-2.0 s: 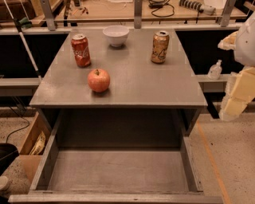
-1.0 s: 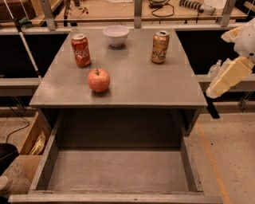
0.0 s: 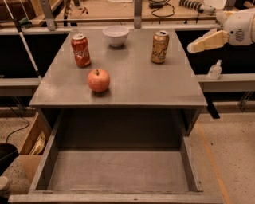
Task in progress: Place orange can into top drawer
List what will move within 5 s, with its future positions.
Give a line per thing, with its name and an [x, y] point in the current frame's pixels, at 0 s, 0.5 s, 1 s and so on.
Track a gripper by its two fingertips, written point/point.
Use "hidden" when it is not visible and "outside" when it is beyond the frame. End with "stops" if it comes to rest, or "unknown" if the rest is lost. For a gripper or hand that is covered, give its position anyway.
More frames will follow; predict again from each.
orange can: [160, 47] [160, 47] [160, 47] [160, 47] [160, 47] [160, 47] [160, 47] [158, 47] [156, 47] [160, 43] [170, 37]
robot gripper: [189, 49]/[217, 15] [183, 49]/[211, 18] [168, 51]/[196, 25] [161, 52]/[187, 28] [155, 51]/[180, 30] [148, 50]/[170, 33] [145, 47]/[161, 35] [146, 45]/[156, 37] [146, 43]/[154, 37] [149, 40]/[157, 33] [158, 34]/[167, 26]

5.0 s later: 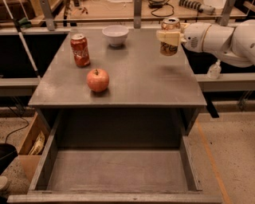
orange can: [170, 37] [180, 40] [182, 50] [169, 82] [160, 103] [155, 118] [150, 135] [143, 142] [138, 144] [136, 146] [137, 149]
robot gripper: [158, 34]/[167, 26] [166, 37]/[177, 28] [166, 47]/[178, 35] [153, 81]/[164, 68] [145, 103]/[156, 88] [141, 119]/[151, 104] [137, 138]/[145, 121] [131, 147]/[138, 128] [127, 150]/[134, 131] [125, 153]/[132, 134] [126, 155]/[132, 136]

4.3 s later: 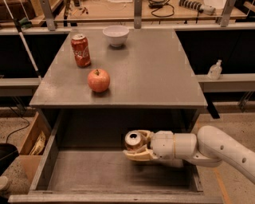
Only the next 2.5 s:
orange can: [136, 145] [136, 148] [137, 150] [137, 152] [136, 153] [135, 153]
robot gripper: [125, 152]/[132, 133] [125, 155]/[132, 135] [126, 157]/[132, 137] [126, 160]/[132, 139] [125, 164]/[129, 138] [124, 166]/[128, 138]

